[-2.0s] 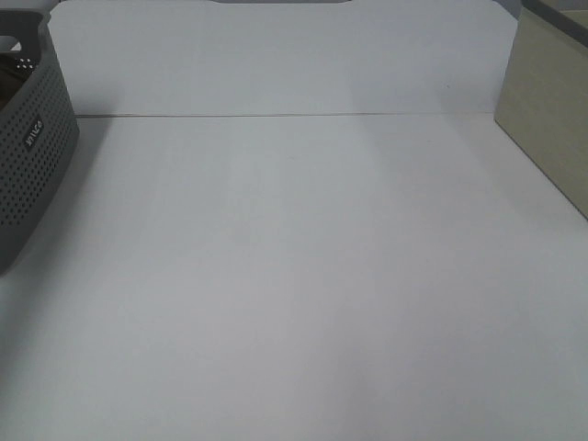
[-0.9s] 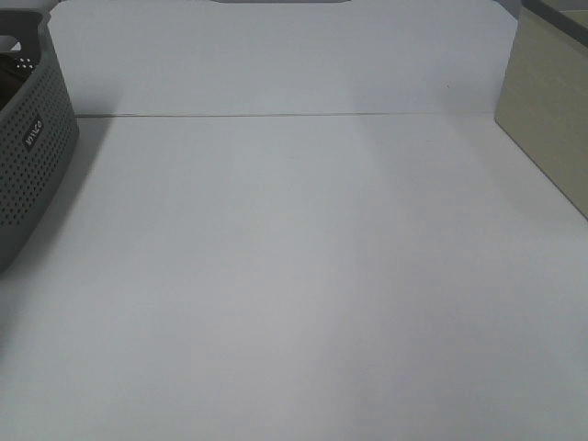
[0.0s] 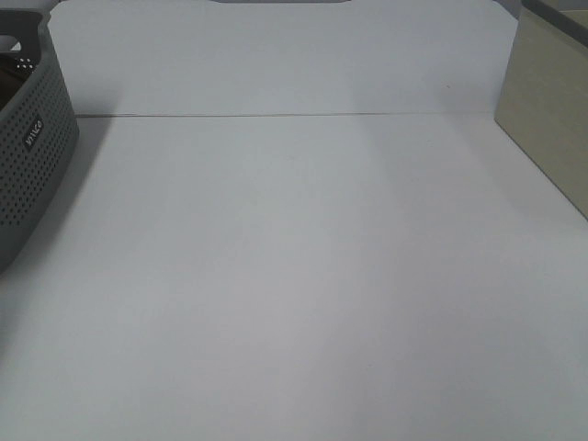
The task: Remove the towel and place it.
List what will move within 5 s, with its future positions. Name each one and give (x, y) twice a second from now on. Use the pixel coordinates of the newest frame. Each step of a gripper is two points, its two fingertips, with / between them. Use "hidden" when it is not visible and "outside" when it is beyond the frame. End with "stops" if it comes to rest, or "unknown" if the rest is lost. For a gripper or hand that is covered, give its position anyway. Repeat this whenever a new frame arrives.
brown towel: (7, 85) (7, 81) (7, 53) (47, 55) (87, 57) (119, 58) (119, 51) (134, 63) (206, 139) (219, 143) (274, 130)
right gripper: outside outside outside outside outside (240, 63)/(262, 31) (193, 77)/(205, 65) (175, 65)/(181, 60) (185, 55)/(189, 51) (198, 70)/(200, 64) (318, 18)/(322, 14)

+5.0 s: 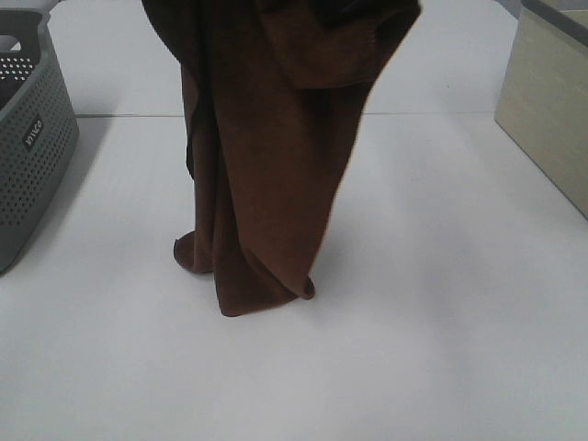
brown towel: (274, 130) (347, 132) (336, 108) (321, 104) (305, 90) (287, 61) (275, 55) (289, 61) (291, 69) (279, 81) (246, 104)
left gripper: outside outside outside outside outside outside outside outside (196, 20)/(202, 19) (167, 42)/(174, 40) (89, 76)/(97, 74)
right gripper: (318, 18)/(322, 14) outside outside outside outside outside outside outside outside (352, 27)/(358, 28) (367, 66)/(374, 69)

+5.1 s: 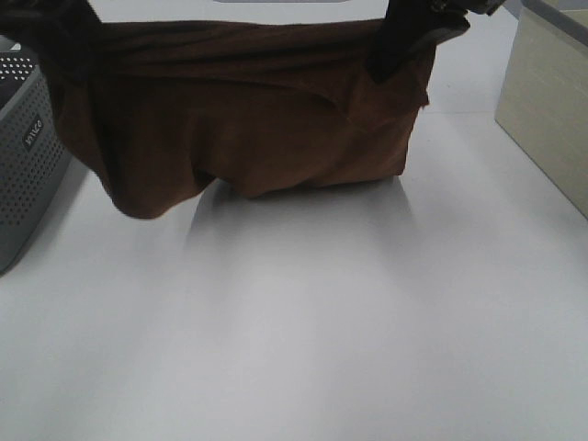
brown towel: (239, 108) (232, 227) (266, 289) (308, 304) (312, 310) (314, 322) (312, 328) (309, 330) stops
left gripper: (73, 81)/(83, 79) (43, 235)/(52, 232) (22, 411)/(33, 406) outside outside outside outside outside outside (114, 388)/(187, 416) (117, 224)/(185, 240)
right gripper: (371, 76)/(379, 79) (398, 197)/(407, 200) (422, 254)/(431, 258) (444, 308)/(454, 313) (450, 340)/(461, 346) (462, 409)/(473, 414) (461, 435)/(474, 439) (450, 437)/(493, 439) (449, 412)/(522, 416) (470, 340)/(543, 350) (492, 221)/(558, 243)

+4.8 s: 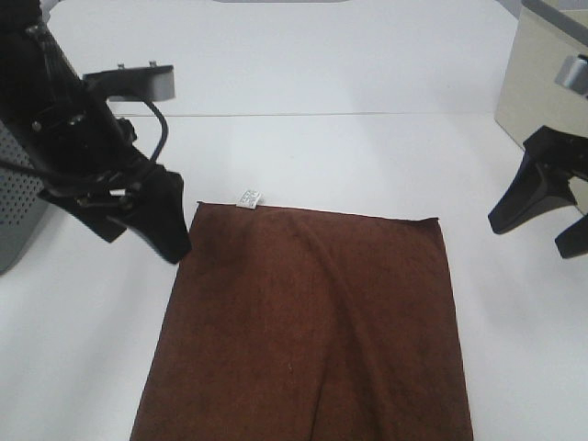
brown towel: (308, 331) (308, 331) (308, 331) (308, 331) (308, 331) (308, 331) (303, 328) (308, 309) (318, 279) (318, 268) (320, 272)
left gripper: (110, 239)/(178, 259) (128, 203)/(195, 213) (155, 214)/(216, 222) (166, 221)/(223, 227) (190, 232)/(244, 238) (210, 241)/(233, 244) (207, 230)/(215, 233) (205, 187)/(212, 189) (216, 127)/(223, 129) (226, 101)/(233, 103) (230, 110)/(237, 112)
right gripper: (496, 229)/(564, 254) (485, 209)/(548, 226) (467, 229)/(525, 243) (431, 229)/(485, 239) (393, 229)/(447, 232) (395, 234)/(418, 234) (403, 225)/(410, 224) (403, 168)/(410, 167) (403, 92)/(410, 91) (403, 71)/(410, 71) (397, 84)/(404, 84)

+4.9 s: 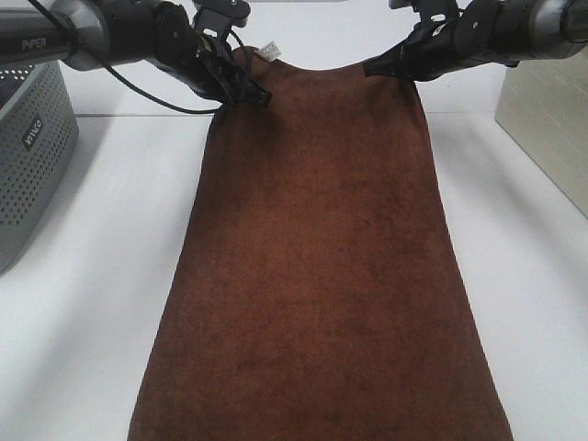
brown towel: (320, 270) (320, 277) (320, 283) (320, 287) (319, 289) stops
left gripper: (230, 106)/(237, 107) (229, 122)/(236, 124) (230, 135)/(237, 137) (230, 143)/(237, 145) (229, 146)/(237, 147) (228, 146)/(237, 148) (226, 146)/(237, 148) (217, 145)/(229, 147) (216, 147)/(229, 149) (204, 111)/(219, 112) (193, 75)/(209, 75)
right gripper: (398, 79)/(405, 79) (393, 97)/(400, 97) (389, 111)/(396, 111) (387, 121)/(394, 121) (385, 125)/(394, 126) (383, 126)/(395, 127) (383, 126)/(397, 127) (390, 126)/(403, 126) (390, 128)/(404, 128) (394, 92)/(409, 92) (398, 57)/(414, 56)

